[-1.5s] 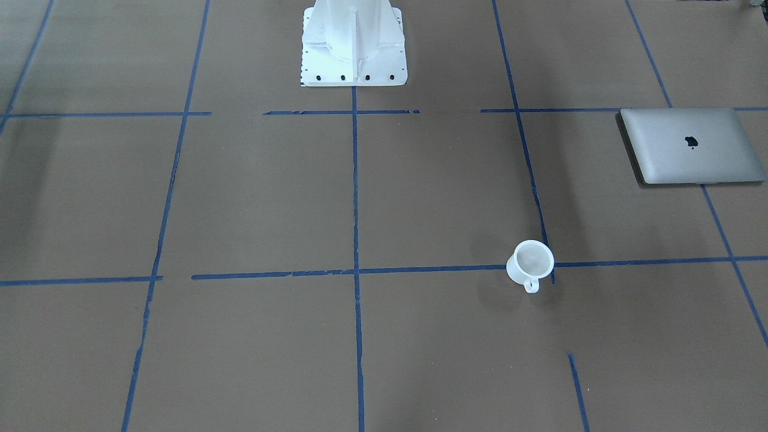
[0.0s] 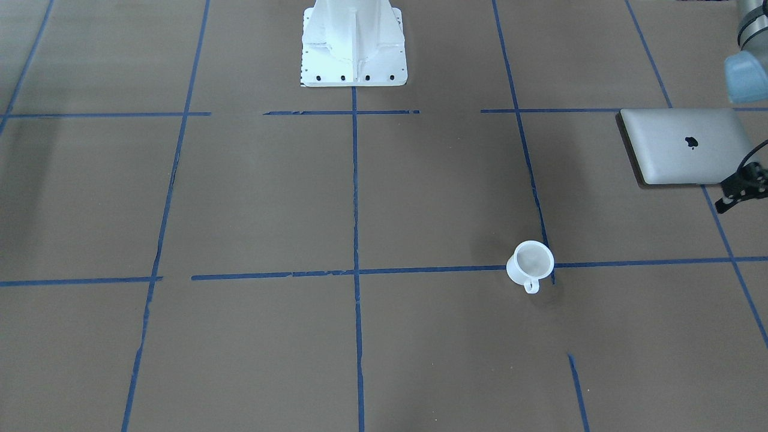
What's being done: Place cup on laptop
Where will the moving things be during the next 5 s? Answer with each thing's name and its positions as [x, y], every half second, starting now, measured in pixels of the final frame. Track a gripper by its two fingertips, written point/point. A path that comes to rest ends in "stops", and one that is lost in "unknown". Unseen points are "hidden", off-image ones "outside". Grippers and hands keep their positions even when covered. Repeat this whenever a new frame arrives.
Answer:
white cup: [530, 264] [530, 264] [530, 264] [530, 264] [539, 265] [548, 266] [633, 223] [718, 179] [733, 150] [728, 129] [715, 131]
robot's left gripper: [763, 220]/[714, 212] [657, 271]/[611, 269] [579, 293]/[536, 291] [553, 287]/[513, 285] [532, 287]/[518, 287] [562, 295]/[554, 295] [679, 255]/[671, 254] [740, 206]/[732, 206] [729, 169]/[722, 168] [732, 153]/[726, 153] [718, 154]/[711, 154]

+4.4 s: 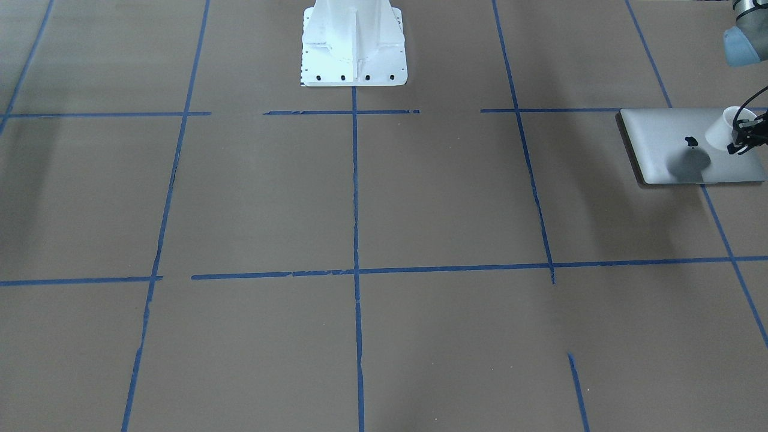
white cup: [730, 128] [717, 131] [708, 132] stops
robot's left gripper: [732, 153]/[725, 152] [720, 154]/[714, 154] [707, 154]/[700, 154] [721, 155]/[690, 153] [746, 144]/[708, 139] outside/[761, 110] stops

